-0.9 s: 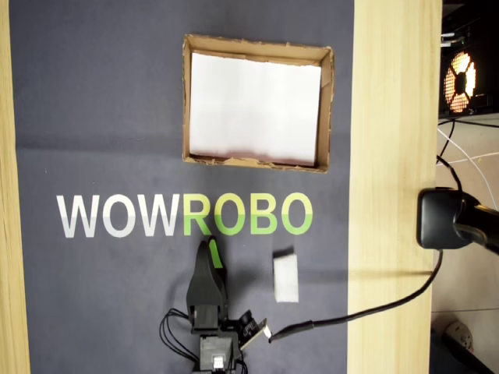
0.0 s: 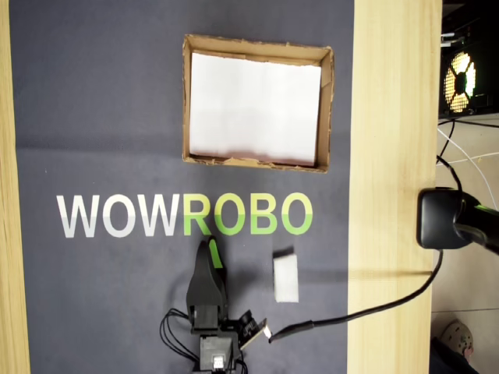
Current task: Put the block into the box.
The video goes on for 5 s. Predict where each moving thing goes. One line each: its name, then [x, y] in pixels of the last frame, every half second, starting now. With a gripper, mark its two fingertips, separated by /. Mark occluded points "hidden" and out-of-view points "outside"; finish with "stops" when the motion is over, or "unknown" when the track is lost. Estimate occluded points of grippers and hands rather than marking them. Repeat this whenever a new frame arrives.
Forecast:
white foam block: [285, 278] [285, 278] [285, 278] [285, 278] [285, 278] [285, 278] [285, 278] [285, 278] [287, 276] [291, 269] [297, 263]
black robot gripper: [203, 241]/[212, 237] [212, 234]/[219, 236] [231, 247]/[227, 255] [252, 265]/[236, 279] [272, 281]/[244, 299] [285, 284]/[254, 299] [301, 269]/[267, 286] [303, 279]/[269, 293] [305, 281]/[272, 294] [306, 272]/[277, 287] [311, 265]/[285, 280]

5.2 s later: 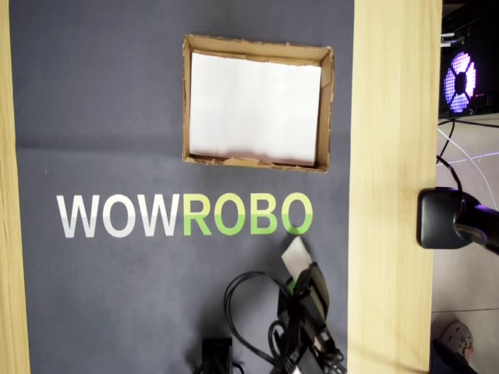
white foam block: [302, 262] [294, 253] [275, 217] [281, 154] [289, 133] [294, 120] stops
black robot gripper: [314, 263]/[291, 277] [305, 251]/[293, 264] [283, 212]/[277, 225] [289, 144]/[283, 159] [293, 125]/[288, 141] [298, 117]/[289, 143] [272, 186]/[268, 198] [243, 224]/[248, 229] [218, 237]/[225, 238] [211, 240]/[220, 238] [211, 240]/[220, 238]

